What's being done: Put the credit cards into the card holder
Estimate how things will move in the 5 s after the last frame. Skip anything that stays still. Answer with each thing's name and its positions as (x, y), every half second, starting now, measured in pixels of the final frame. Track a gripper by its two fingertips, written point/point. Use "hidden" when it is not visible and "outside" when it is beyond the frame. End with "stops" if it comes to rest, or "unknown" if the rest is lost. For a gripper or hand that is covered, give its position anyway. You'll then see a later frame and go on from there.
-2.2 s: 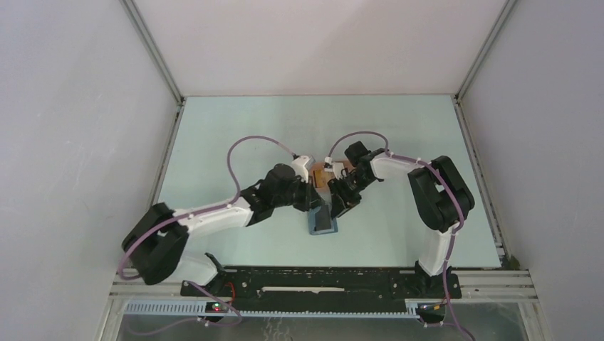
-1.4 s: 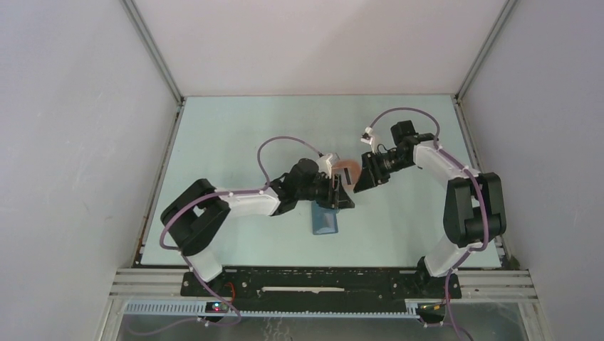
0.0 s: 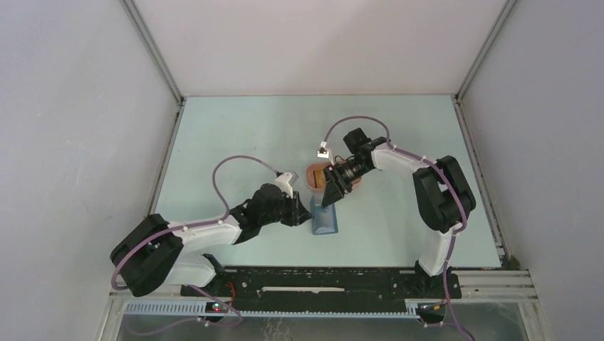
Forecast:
blue card holder: (325, 218) (325, 218) (325, 217) (328, 216) (333, 215) (338, 215) (341, 215) (342, 216) (342, 216) (334, 217) (318, 207)
robot's left gripper: (308, 214)/(311, 215) (309, 216)/(311, 217) (314, 213)/(320, 215) (312, 215)/(326, 216) (321, 214)/(333, 210) (326, 217)/(330, 215) (329, 217)/(331, 216) (328, 217)/(335, 214) (337, 219)/(342, 216) (336, 219)/(336, 219) (319, 206)/(319, 207)
robot's right gripper: (322, 206)/(325, 203) (326, 210)/(326, 210) (337, 211)/(337, 211) (351, 213)/(351, 213) (352, 213)/(352, 213) (352, 214)/(352, 214) (355, 197)/(360, 191) (352, 212)/(352, 212) (353, 213)/(353, 213) (354, 207)/(358, 204) (373, 178)/(376, 173)

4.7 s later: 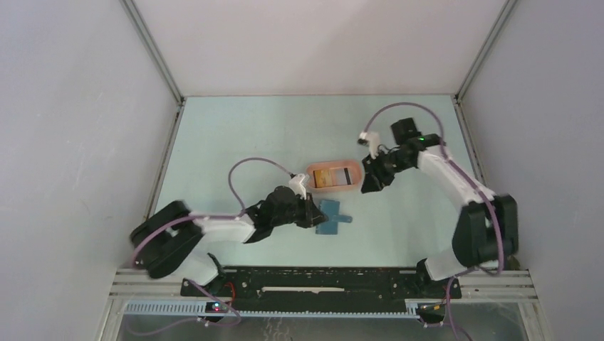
robot's left gripper: (326, 218)/(327, 218) (319, 205)/(320, 206) (325, 221)/(326, 229) (319, 214)/(331, 237) (303, 203)/(322, 217) (321, 222)/(324, 224) stops
robot's right gripper: (362, 191)/(366, 187) (372, 179)/(375, 175) (374, 179)/(377, 175) (370, 184)/(373, 179) (353, 197)/(353, 180) (333, 203)/(333, 196) (332, 207)/(332, 200) (329, 205)/(327, 194) (327, 204)/(325, 199) stops

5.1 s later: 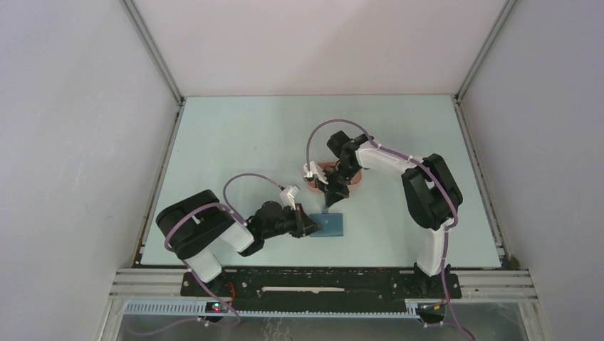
robot's left gripper: (322, 226)/(322, 226) (323, 225)/(323, 225) (323, 225)/(323, 225) (323, 225)/(323, 225) (323, 225)/(323, 225) (323, 225)/(323, 225) (323, 225)/(323, 225) (323, 225)/(323, 225) (323, 225)/(323, 225) (316, 220)/(319, 219) (299, 198)/(318, 210)
robot's right gripper: (326, 206)/(326, 206) (328, 216)/(328, 216) (328, 220)/(328, 220) (329, 221)/(329, 221) (328, 222)/(328, 222) (329, 221)/(329, 221) (329, 222)/(329, 222) (329, 223)/(329, 223) (329, 224)/(329, 224) (342, 212)/(339, 200) (373, 192)/(380, 173)

